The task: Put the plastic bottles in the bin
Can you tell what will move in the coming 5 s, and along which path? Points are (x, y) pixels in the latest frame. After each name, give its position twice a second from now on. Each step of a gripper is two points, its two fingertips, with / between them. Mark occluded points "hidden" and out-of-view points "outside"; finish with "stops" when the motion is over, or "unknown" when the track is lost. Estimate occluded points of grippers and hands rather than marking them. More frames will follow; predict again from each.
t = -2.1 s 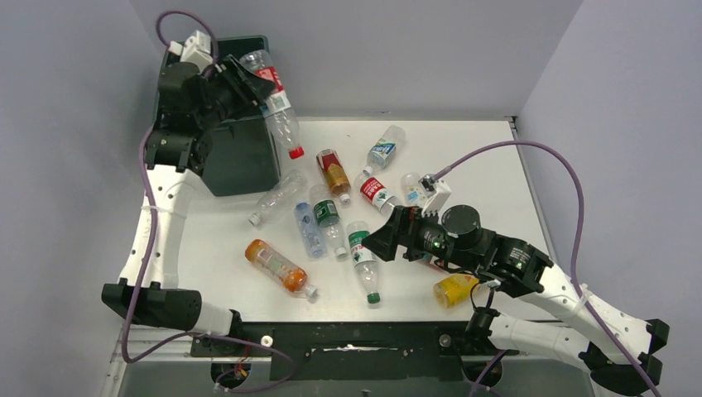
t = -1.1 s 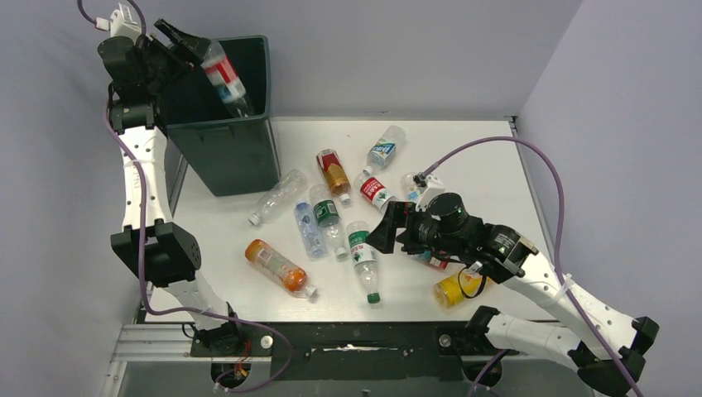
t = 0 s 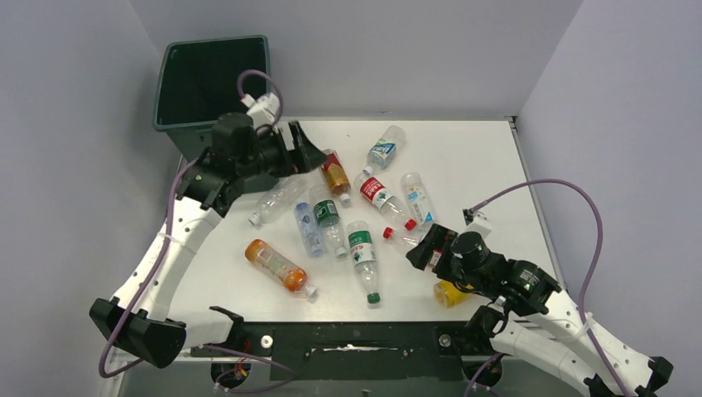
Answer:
robot's left gripper: (303, 161)/(327, 158) (308, 203)/(333, 203) (311, 206)/(336, 205) (313, 213)/(337, 213) (315, 214)/(339, 215) (315, 215)/(339, 217) (312, 215)/(335, 219) (312, 218)/(334, 223) stops
robot's right gripper: (408, 255)/(438, 266) (417, 259)/(445, 275) (440, 266)/(467, 293) (433, 270)/(454, 299) (435, 276)/(457, 305) (422, 265)/(447, 292) (435, 249)/(455, 280) (442, 270)/(460, 302) (442, 273)/(459, 305) (444, 278)/(459, 304) (443, 273)/(459, 294)

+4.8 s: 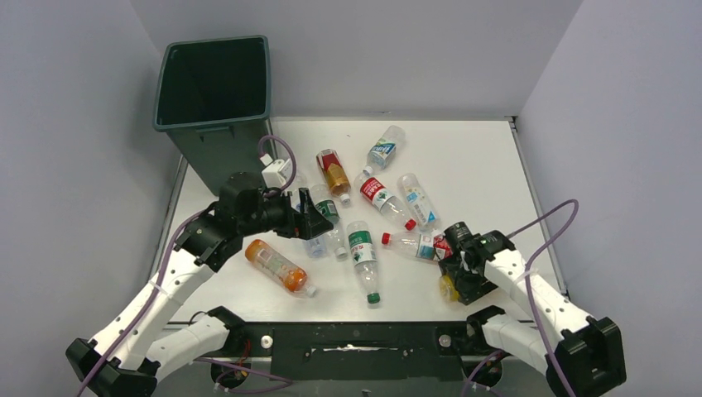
yellow juice bottle: (468, 283) (471, 267) (459, 231) (426, 204) (397, 204) (369, 203) (345, 203) (335, 204) (326, 205) (318, 193) (310, 178)
robot's left gripper: (309, 220)/(332, 224) (316, 222)/(338, 224) (326, 217)/(347, 217) (335, 212)/(353, 210) (338, 214)/(355, 211) (328, 213)/(345, 209) (318, 204)/(332, 201) (319, 204)/(333, 200) (309, 207)/(328, 202) (308, 207)/(325, 202) (310, 201)/(324, 198)
robot's right gripper: (446, 277)/(460, 298) (447, 267)/(464, 289) (437, 238)/(458, 255) (397, 225)/(421, 234) (353, 226)/(378, 228) (334, 233)/(359, 230) (341, 235)/(365, 234) (327, 242)/(349, 237) (317, 246)/(339, 240) (311, 248)/(333, 241) (306, 248)/(333, 239)

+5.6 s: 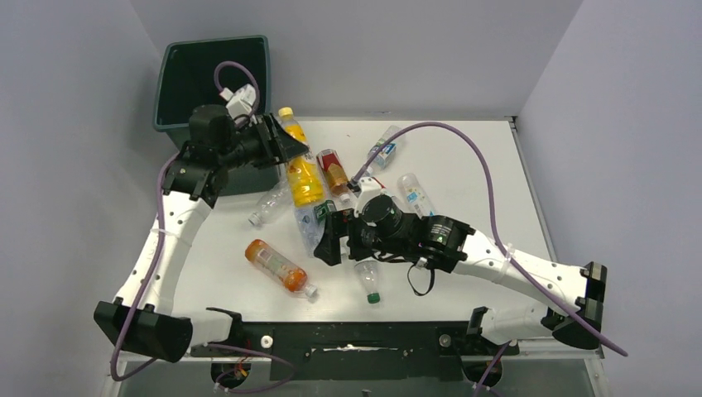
yellow juice bottle: (299, 160) (254, 100) (244, 102) (234, 104) hidden hidden hidden hidden hidden hidden hidden
robot's left gripper: (292, 152)/(306, 147) (242, 92)/(253, 84) (196, 59)/(200, 47) (193, 74)/(208, 57) (182, 76)/(208, 60) (235, 97)/(264, 89) (283, 135)/(312, 134) (284, 148)/(313, 148) (287, 154)/(316, 154) (291, 160)/(320, 162) (305, 177)/(331, 181)
robot's right gripper: (315, 252)/(347, 242) (320, 258)/(351, 249) (330, 260)/(362, 252) (356, 238)/(390, 239) (391, 226)/(425, 235) (422, 239)/(451, 263) (434, 245)/(453, 276) (445, 234)/(457, 267) (441, 233)/(453, 264) (437, 239)/(450, 267) (442, 245)/(452, 267)

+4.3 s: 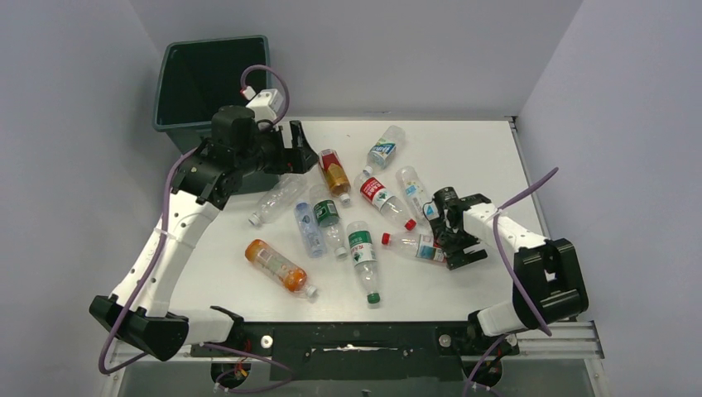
red-capped clear bottle with red and blue label: (421, 247) (424, 258) (426, 254) (412, 240) (396, 233) (379, 231) (377, 233) (374, 236) (369, 239) (364, 243) (364, 245)
robot's left gripper: (288, 156)/(318, 157) (299, 172)/(326, 175) (325, 190)/(347, 199) (358, 220)/(376, 239) (373, 234)/(392, 256) (373, 235)/(395, 258) (370, 233)/(392, 256) (361, 228)/(383, 254) (354, 223)/(378, 248) (360, 229)/(375, 245) (364, 236)/(378, 252)
robot's right gripper: (437, 237)/(450, 266) (441, 246)/(451, 268) (441, 241)/(454, 262) (423, 220)/(442, 235) (401, 207)/(421, 220) (378, 210)/(398, 219) (379, 209)/(398, 219) (374, 213)/(392, 222) (368, 215)/(385, 223) (366, 216)/(380, 225) (370, 223)/(386, 235)

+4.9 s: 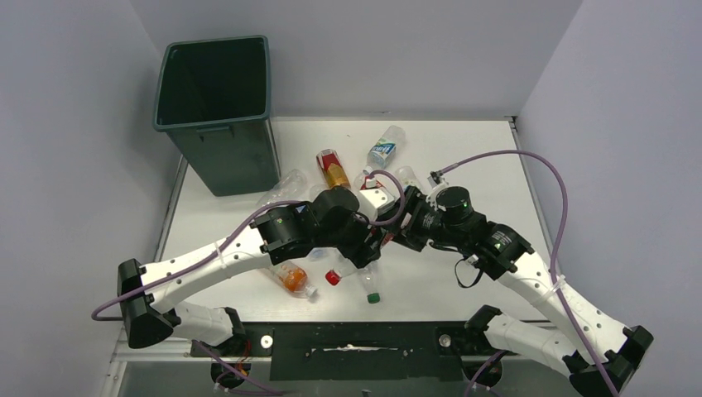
red-capped clear bottle with red and blue label: (364, 247) (360, 234) (349, 189) (292, 92) (213, 43) (249, 106) (245, 121) stops
white-capped clear bottle with white and light blue label: (415, 195) (415, 195) (415, 195) (415, 195) (415, 195) (415, 195) (415, 195) (416, 197) (417, 198) (429, 192) (432, 186)
robot's left gripper: (364, 236)/(378, 253) (359, 227)/(373, 240) (345, 182)/(361, 193) (288, 96)/(309, 102) (203, 39)/(219, 32) (202, 68)/(226, 55) (242, 88)/(268, 78) (294, 149)/(320, 148) (298, 163)/(325, 164) (296, 177)/(322, 179) (336, 198)/(358, 204)
robot's right gripper: (371, 224)/(385, 234) (378, 223)/(401, 239) (388, 226)/(411, 242) (385, 232)/(408, 249) (381, 236)/(405, 252) (376, 225)/(404, 241) (408, 175)/(437, 191) (406, 185)/(435, 191) (398, 184)/(426, 187) (409, 180)/(428, 182) (438, 153)/(457, 158)

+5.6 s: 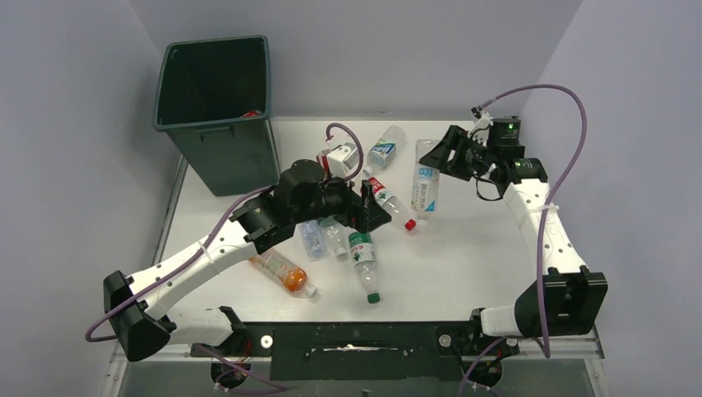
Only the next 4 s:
white-capped clear bottle with white and light blue label: (426, 179) (403, 181) (391, 181) (382, 182) (368, 176) (353, 171) (335, 159) (264, 93) (231, 70)
robot's left gripper: (367, 203)/(390, 216) (373, 203)/(397, 215) (373, 202)/(397, 213) (362, 203)/(389, 214) (356, 201)/(383, 212) (357, 203)/(377, 210) (327, 165)/(348, 169) (263, 93)/(284, 91) (218, 69)/(235, 61)
robot's right gripper: (423, 162)/(438, 168) (400, 162)/(411, 169) (386, 167)/(397, 172) (381, 171)/(392, 176) (371, 179)/(380, 183) (366, 182)/(378, 187) (375, 185)/(396, 193) (379, 199)/(400, 207) (382, 203)/(403, 212)

